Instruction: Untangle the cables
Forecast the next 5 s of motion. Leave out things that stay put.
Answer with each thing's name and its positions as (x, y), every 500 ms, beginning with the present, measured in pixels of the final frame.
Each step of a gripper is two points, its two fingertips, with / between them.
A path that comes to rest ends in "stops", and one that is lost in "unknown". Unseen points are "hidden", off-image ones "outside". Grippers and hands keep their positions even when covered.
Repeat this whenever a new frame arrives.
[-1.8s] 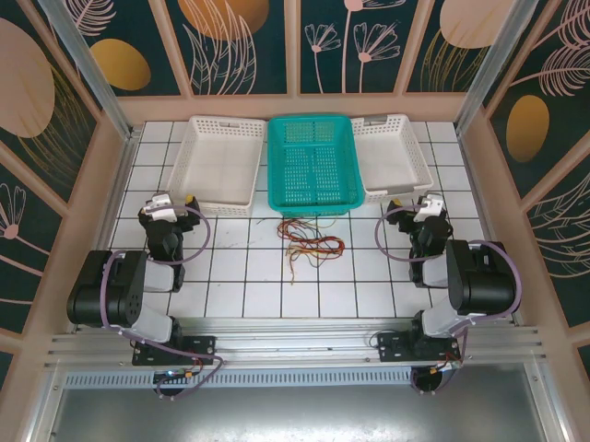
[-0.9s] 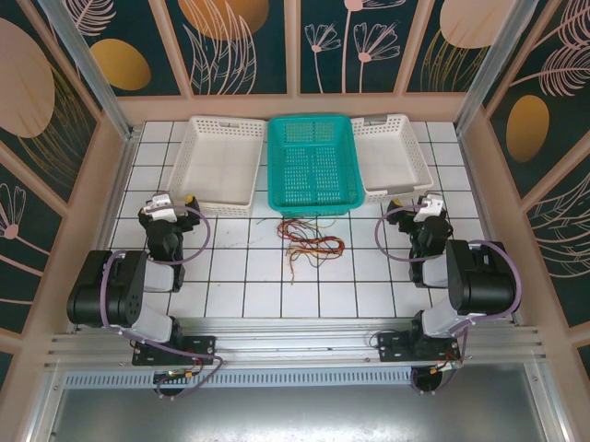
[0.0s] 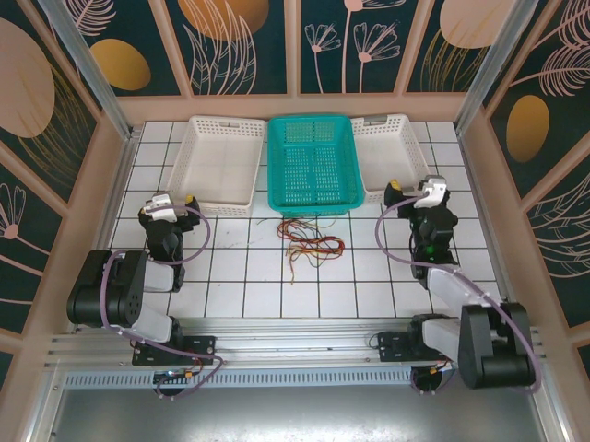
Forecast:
robot's left gripper: (154, 204)/(186, 197) (154, 204)/(186, 197) (149, 201)/(182, 193) (143, 186)/(174, 173) (162, 178)/(187, 163) (167, 209)/(192, 192) (180, 227)/(203, 210) (194, 227)/(219, 213) (206, 226)/(234, 215) (209, 225)/(237, 214) (209, 222)/(237, 211)
robot's right gripper: (396, 181)/(430, 183) (398, 166)/(428, 172) (382, 173)/(407, 179) (361, 181)/(387, 183) (340, 191)/(367, 189) (314, 212)/(342, 204) (304, 228)/(332, 220) (299, 243)/(326, 232) (296, 262)/(319, 246) (297, 265)/(317, 249) (295, 264)/(313, 249)

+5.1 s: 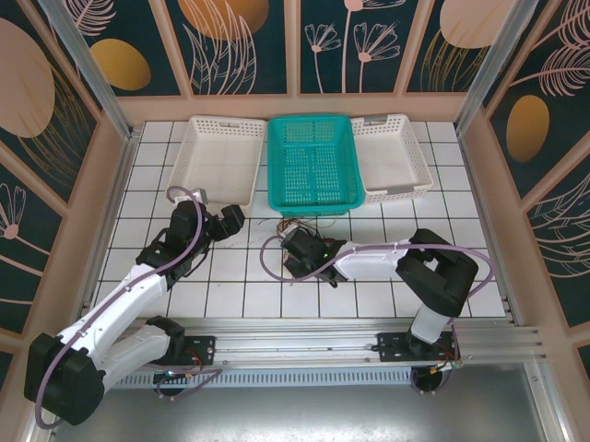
tangled cable bundle: (309, 243) (309, 243) (304, 241) (300, 243) (297, 245) (296, 241) (297, 232) (298, 221) (298, 210) (299, 198) (294, 203)
red cable: (309, 239) (309, 239) (304, 239) (302, 243) (299, 247) (298, 244) (298, 234) (298, 223) (298, 212) (299, 200) (294, 204)
robot's left gripper: (209, 222)/(237, 211) (210, 222)/(238, 212) (211, 223)/(239, 213) (210, 224)/(238, 214) (219, 223)/(245, 213) (234, 226)/(254, 217) (243, 231)/(258, 224) (250, 234)/(260, 232) (257, 244)/(267, 244) (281, 243)/(296, 250) (285, 232)/(302, 241)
robot's right gripper: (294, 262)/(311, 247) (292, 258)/(306, 243) (299, 251)/(311, 240) (295, 254)/(301, 250) (284, 246)/(284, 246) (289, 230)/(289, 230) (293, 213)/(293, 213) (298, 195)/(298, 195) (304, 180)/(304, 180) (308, 170)/(308, 170) (303, 176)/(303, 176)

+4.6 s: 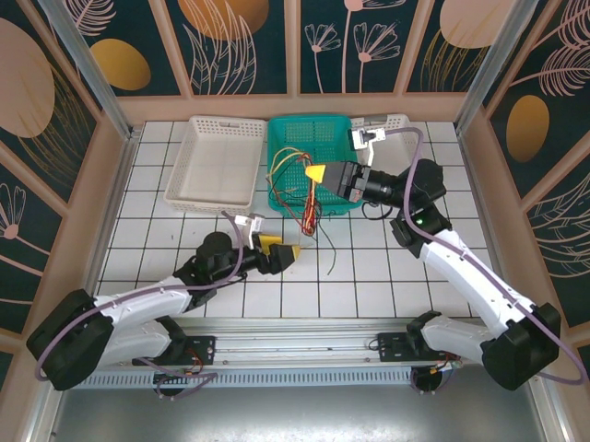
tangled cable bundle: (299, 196) (293, 205) (288, 214) (292, 213) (299, 209) (302, 222) (296, 238) (289, 255) (282, 258) (277, 256) (274, 253)
red cable: (299, 198) (293, 205) (287, 212) (294, 210) (304, 205) (317, 213) (311, 235) (300, 259) (292, 266) (284, 269) (280, 268)
robot's left gripper: (282, 240)/(298, 248) (287, 230)/(304, 238) (292, 231)/(302, 237) (295, 233)/(300, 236) (285, 234)/(285, 234) (261, 234)/(261, 234) (254, 236)/(254, 236) (256, 233)/(257, 233) (257, 228)/(257, 228) (258, 222)/(259, 222) (258, 219)/(259, 219)
robot's right gripper: (309, 170)/(309, 170) (300, 178)/(300, 178) (294, 182)/(294, 182) (292, 184)/(292, 184) (324, 172)/(324, 172) (357, 190)/(357, 190) (367, 223)/(367, 223) (367, 232)/(376, 238) (348, 249)/(358, 255) (326, 263)/(337, 266) (321, 263)/(327, 264)

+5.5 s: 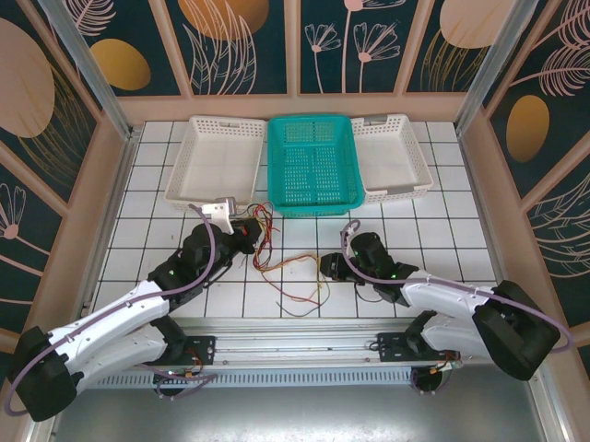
tangled cable bundle: (274, 253) (274, 253) (295, 243) (297, 237) (298, 231) (297, 228) (287, 242) (278, 252) stops
red cable: (280, 268) (280, 268) (313, 250) (327, 233) (328, 222) (322, 217) (307, 232) (295, 243) stops
robot's left gripper: (258, 218)/(259, 218) (258, 218)/(259, 218) (246, 222)/(247, 222) (232, 231)/(233, 231) (217, 230)/(218, 230) (195, 223)/(196, 223) (202, 224)/(203, 223) (236, 228)/(237, 228) (244, 227)/(245, 227) stops
robot's right gripper: (320, 263)/(326, 264) (321, 262)/(321, 262) (361, 235)/(361, 235) (397, 227)/(397, 227) (416, 223)/(416, 223) (428, 225)/(428, 225) (416, 224)/(416, 224) (359, 227)/(371, 232) (300, 239)/(312, 239) (289, 225)/(301, 224) (283, 223)/(295, 222)

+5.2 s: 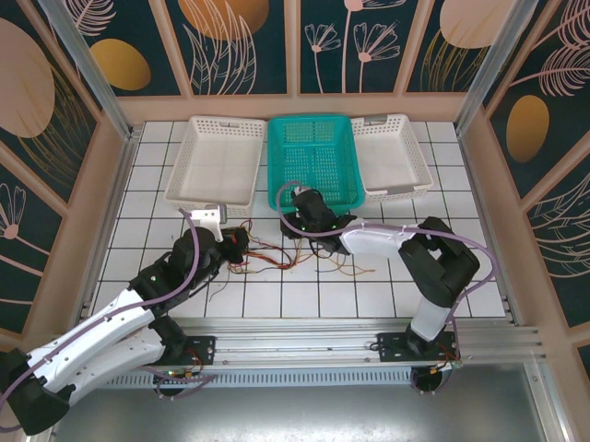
tangled cable bundle: (278, 252) (293, 249) (304, 239) (307, 233) (314, 243) (316, 249) (317, 255) (320, 257) (325, 253) (325, 253) (318, 256)
red cable: (295, 243) (314, 235) (336, 223) (344, 219) (350, 233) (347, 240) (341, 244) (340, 245) (347, 242) (348, 240) (341, 240)
robot's left gripper: (245, 229)/(246, 229) (234, 231)/(235, 231) (215, 236)/(215, 236) (212, 237)/(213, 237) (218, 240)/(222, 239) (225, 236)/(250, 233) (249, 235)/(272, 235) (235, 222)/(264, 222) (214, 237)/(249, 245) (225, 245)/(257, 256) (261, 256)/(287, 265)
robot's right gripper: (285, 222)/(292, 221) (325, 205)/(325, 205) (389, 192)/(390, 192) (407, 198)/(407, 198) (411, 203)/(411, 203) (387, 202)/(387, 202) (367, 205)/(367, 205) (372, 202)/(372, 202) (394, 201)/(394, 201) (393, 198)/(393, 198) (372, 196)/(372, 196)

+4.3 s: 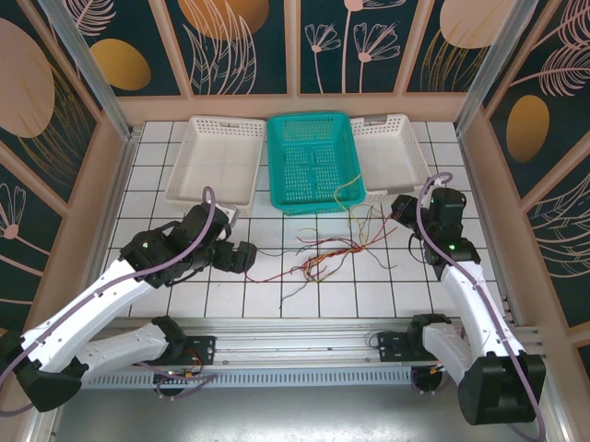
tangled cable bundle: (327, 251) (320, 255) (313, 258) (311, 260) (310, 259) (303, 260) (301, 255) (291, 246) (280, 236) (240, 232) (254, 243)
red cable: (351, 240) (344, 240) (337, 240) (333, 240) (331, 238) (326, 238) (336, 226) (351, 219) (372, 215) (380, 214) (395, 210)
robot's left gripper: (215, 241)/(249, 251) (248, 259)/(276, 269) (273, 248)/(299, 256) (293, 248)/(317, 258) (299, 250)/(319, 261) (305, 255)/(311, 259) (296, 249)/(296, 250) (265, 240)/(266, 241) (230, 226)/(231, 226) (204, 220)/(205, 220) (230, 230)/(231, 230)
robot's right gripper: (397, 200)/(397, 200) (379, 195)/(379, 195) (360, 199)/(360, 199) (351, 196)/(351, 196) (346, 196)/(346, 196) (344, 196)/(344, 196) (382, 192)/(382, 192) (408, 199)/(408, 199) (438, 205)/(438, 205) (458, 209)/(458, 209) (453, 191)/(453, 191)

